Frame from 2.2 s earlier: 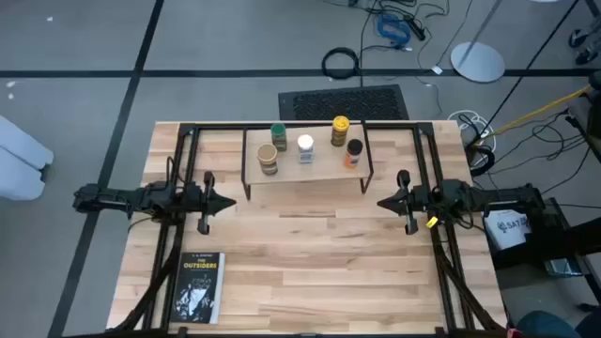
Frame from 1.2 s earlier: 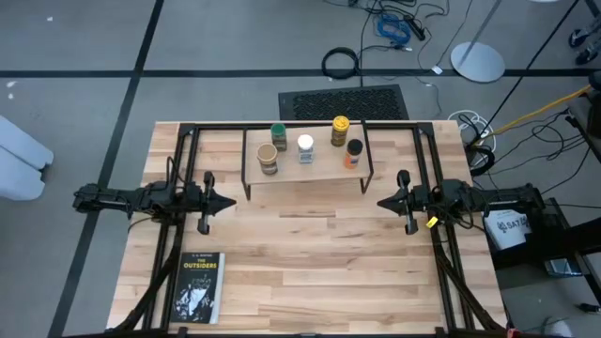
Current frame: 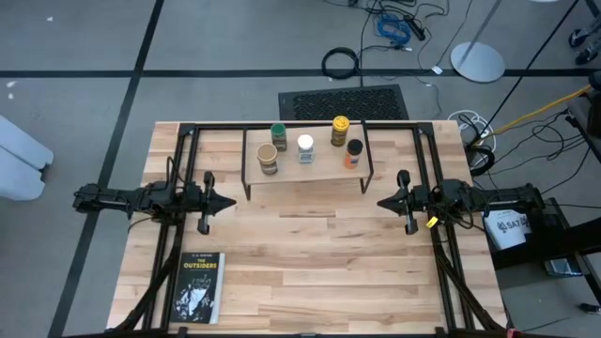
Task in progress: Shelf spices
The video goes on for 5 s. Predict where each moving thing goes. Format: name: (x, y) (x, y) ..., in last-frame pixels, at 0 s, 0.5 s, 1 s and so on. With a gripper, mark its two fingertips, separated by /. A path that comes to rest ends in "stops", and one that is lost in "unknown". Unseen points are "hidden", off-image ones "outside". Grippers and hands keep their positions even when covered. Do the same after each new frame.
robot's left gripper: (237, 203)/(237, 204) (237, 203)/(237, 204) (237, 203)/(237, 204) (237, 203)/(237, 204) (237, 203)/(237, 204) (237, 203)/(237, 204) (237, 203)/(237, 204) (237, 203)/(237, 204) (233, 200)/(233, 200) (211, 176)/(211, 176) (204, 160)/(204, 160)

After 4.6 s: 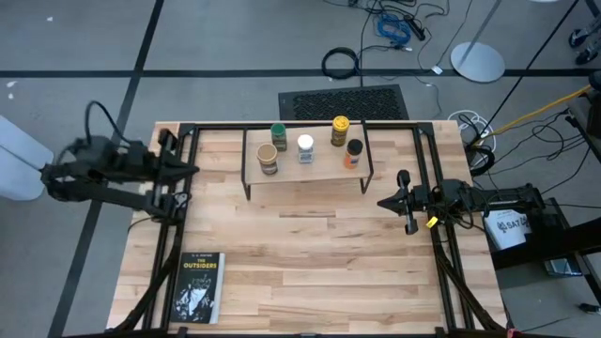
robot's left gripper: (206, 169)/(206, 169) (206, 159)/(206, 159) (216, 164)/(216, 164) (220, 164)/(220, 165) (225, 165)/(225, 165) (266, 184)/(266, 184) (279, 170)/(279, 172) (266, 148)/(268, 158) (265, 144)/(269, 162) (269, 141)/(275, 166) (264, 136)/(269, 162)
robot's right gripper: (377, 202)/(377, 202) (377, 202)/(377, 202) (392, 192)/(392, 192) (416, 157)/(416, 157) (380, 165)/(380, 165) (368, 182)/(368, 182) (368, 183)/(368, 183) (368, 182)/(368, 182) (368, 179)/(368, 179) (369, 183)/(369, 183) (369, 185)/(369, 185)

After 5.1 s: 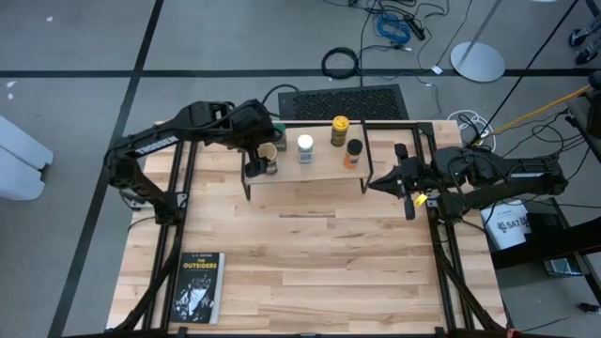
tan-lidded spice jar: (268, 160) (268, 160) (268, 160) (269, 163) (270, 167) (270, 171) (277, 199) (283, 227) (289, 242) (295, 237) (295, 231)
robot's left gripper: (264, 135)/(270, 161) (266, 141)/(271, 165) (267, 144)/(270, 168) (266, 151)/(268, 169) (267, 152)/(268, 169) (269, 158)/(270, 176) (266, 171)/(269, 189) (279, 211)/(280, 232) (290, 239)/(289, 259) (300, 234)/(298, 253) (295, 222)/(293, 240)

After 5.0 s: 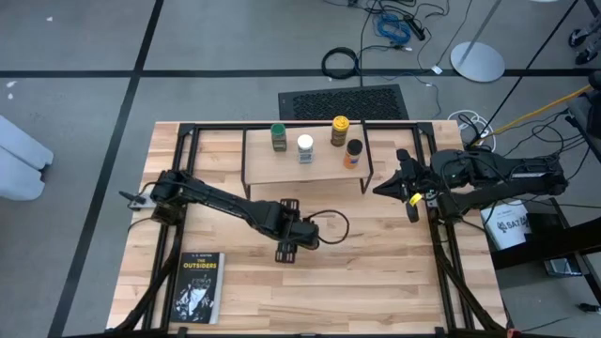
black-lidded orange spice jar: (353, 154) (353, 154) (353, 154) (353, 154) (353, 154) (353, 154) (353, 154) (353, 154) (357, 158) (363, 179) (370, 203)
robot's left gripper: (295, 222)/(293, 240) (295, 217)/(294, 238) (293, 214)/(294, 236) (294, 193)/(297, 217) (295, 184)/(300, 208) (290, 184)/(295, 208) (290, 184)/(295, 208) (290, 185)/(295, 208) (290, 185)/(294, 208) (284, 182)/(289, 205) (275, 177)/(283, 201)
robot's right gripper: (373, 191)/(373, 191) (375, 191)/(375, 191) (374, 190)/(374, 190) (366, 172)/(368, 155) (355, 154)/(358, 130) (351, 153)/(353, 132) (350, 161)/(352, 141) (352, 158)/(353, 144) (356, 160)/(357, 148) (362, 171)/(362, 158) (373, 202)/(373, 188)

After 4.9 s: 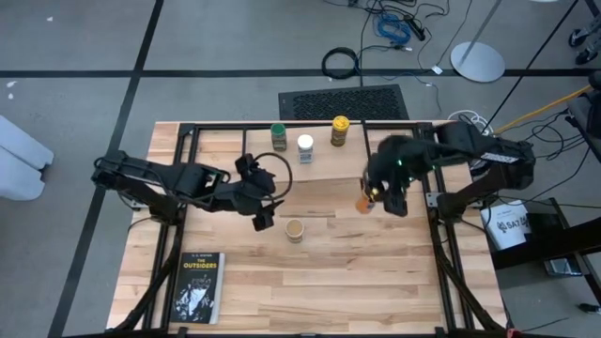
black-lidded orange spice jar: (368, 199) (379, 219) (370, 223) (361, 228) stops
robot's left gripper: (275, 176)/(283, 200) (274, 182)/(281, 206) (274, 181)/(281, 206) (275, 181)/(282, 206) (275, 181)/(282, 206) (270, 163)/(281, 186) (270, 126)/(278, 151) (268, 107)/(274, 127) (277, 118)/(279, 137) (280, 123)/(282, 141) (280, 128)/(281, 140)
robot's right gripper: (371, 199)/(371, 185) (375, 219)/(378, 205) (357, 232)/(360, 220) (359, 233)/(362, 221) (359, 233)/(363, 218) (356, 231)/(360, 212) (350, 225)/(352, 203) stops

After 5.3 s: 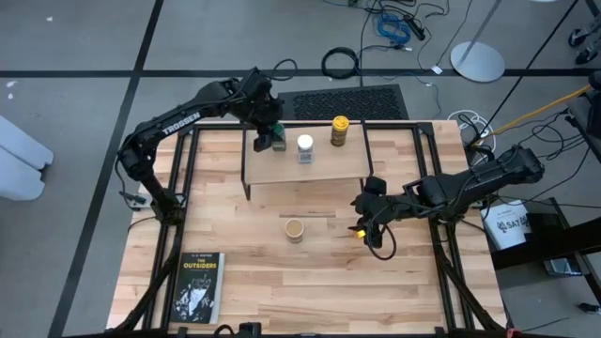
green-lidded spice jar: (278, 137) (271, 151) (280, 169) (294, 187) (302, 196) (306, 198) (305, 199) (310, 198) (317, 198) (330, 199) (364, 210)
robot's left gripper: (280, 130)/(280, 140) (271, 140)/(270, 152) (286, 164)/(283, 178) (299, 177)/(296, 190) (307, 186)/(306, 200) (309, 189)/(307, 203) (309, 190)/(307, 204) (308, 191)/(307, 205) (313, 186)/(310, 208) (302, 164)/(299, 194) (292, 169)/(289, 200)
robot's right gripper: (349, 227)/(351, 205) (335, 222)/(337, 198) (329, 213)/(331, 187) (315, 218)/(317, 189) (312, 210)/(318, 182) (304, 211)/(309, 184) (301, 210)/(304, 189) (302, 207)/(304, 192) (303, 208)/(304, 195) (331, 206)/(332, 192) (376, 215)/(376, 202)

